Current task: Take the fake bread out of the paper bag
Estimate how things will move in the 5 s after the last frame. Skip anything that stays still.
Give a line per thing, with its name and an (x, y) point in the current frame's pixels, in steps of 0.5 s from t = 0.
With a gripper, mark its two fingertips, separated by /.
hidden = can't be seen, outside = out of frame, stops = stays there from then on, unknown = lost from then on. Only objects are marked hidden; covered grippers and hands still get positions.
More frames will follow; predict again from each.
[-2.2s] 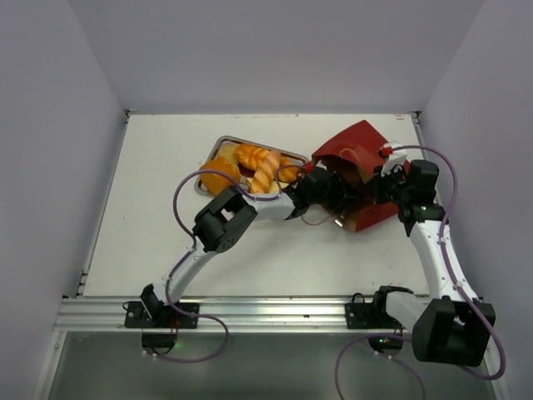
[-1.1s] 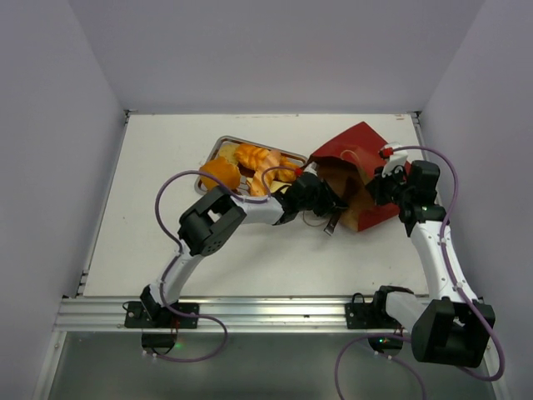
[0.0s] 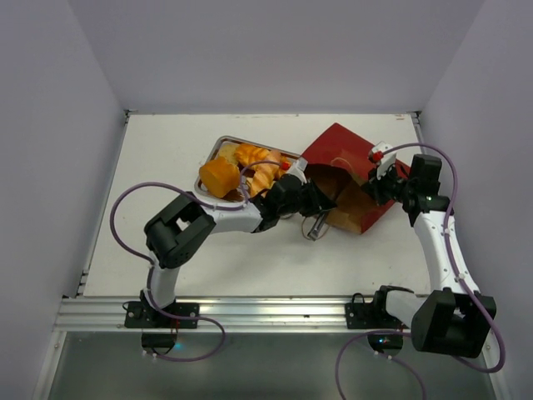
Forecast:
metal tongs: (327, 209) (332, 212) (335, 211) (343, 206) (344, 204) (346, 202) (347, 199) (346, 198) (334, 198) (329, 199) (325, 202)
robot's left gripper: (333, 206)/(336, 205) (336, 212)/(341, 208) (337, 215)/(342, 210) (348, 209)/(354, 203) (346, 211)/(353, 203) (350, 207)/(357, 198) (354, 203)/(361, 194) (353, 199)/(354, 198) (340, 200)/(341, 199) (334, 199)/(334, 198) (331, 202)/(336, 196)

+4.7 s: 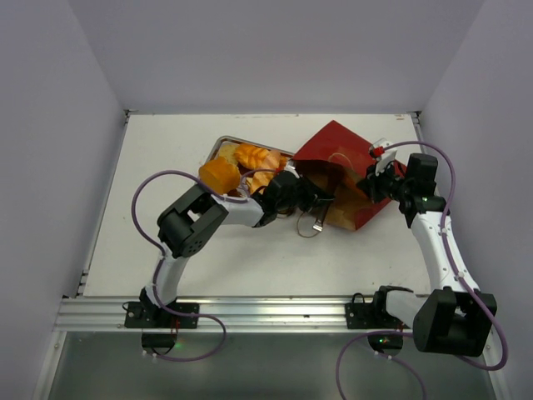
robot's left gripper: (333, 199)/(334, 197) (328, 206)/(333, 200) (327, 206)/(332, 200) (325, 211)/(331, 204) (329, 209)/(335, 202) (330, 211)/(337, 205) (327, 214)/(335, 208) (331, 210)/(339, 205) (335, 211)/(340, 206) (335, 210)/(337, 208) (330, 208)/(332, 207)

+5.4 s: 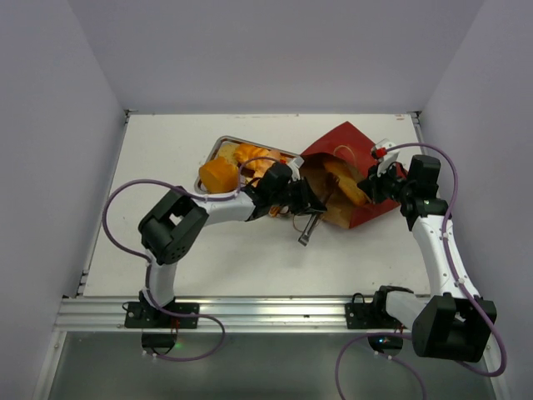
smooth oblong bread loaf: (345, 182) (331, 186) (319, 191) (300, 184) (265, 163) (246, 141) (241, 156) (244, 165) stops
metal tongs: (319, 209) (303, 217) (288, 225) (267, 226) (245, 206) (221, 184) (211, 189) (214, 188) (219, 182) (222, 181) (224, 177)
robot's left gripper: (324, 210)/(326, 209) (307, 218)/(309, 218) (293, 226)/(295, 226) (275, 229)/(277, 229) (250, 207)/(252, 206) (224, 178)/(227, 178) (212, 189)/(215, 190) (217, 192)/(220, 193) (221, 187)/(224, 188) (223, 180)/(231, 184) (223, 177)/(232, 182)

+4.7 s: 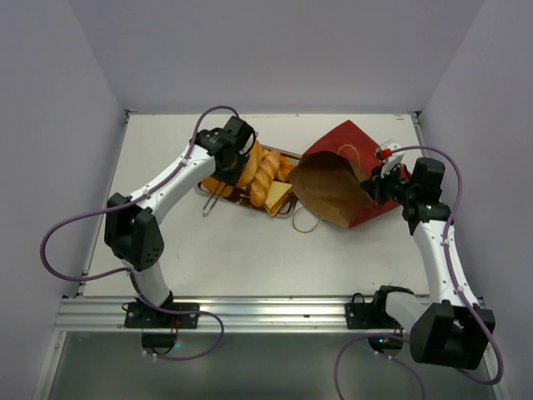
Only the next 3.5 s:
red paper bag: (347, 174) (347, 174) (348, 174) (345, 176) (340, 169) (350, 155) (368, 151) (376, 154)
metal tongs: (223, 181) (223, 173) (191, 183) (172, 198) (177, 207) (180, 213) stops
robot's left gripper: (223, 180)/(232, 184) (223, 171)/(232, 175) (191, 173)/(201, 173) (170, 203)/(180, 200) (172, 217)/(187, 212) (165, 214)/(191, 205) (157, 193)/(184, 185) (168, 193)/(194, 189)
robot's right gripper: (360, 184)/(360, 184) (360, 184)/(360, 184) (362, 183)/(362, 183) (367, 179)/(367, 179) (374, 165)/(374, 165) (386, 153)/(386, 153) (395, 161)/(400, 165) (403, 154)/(433, 165)

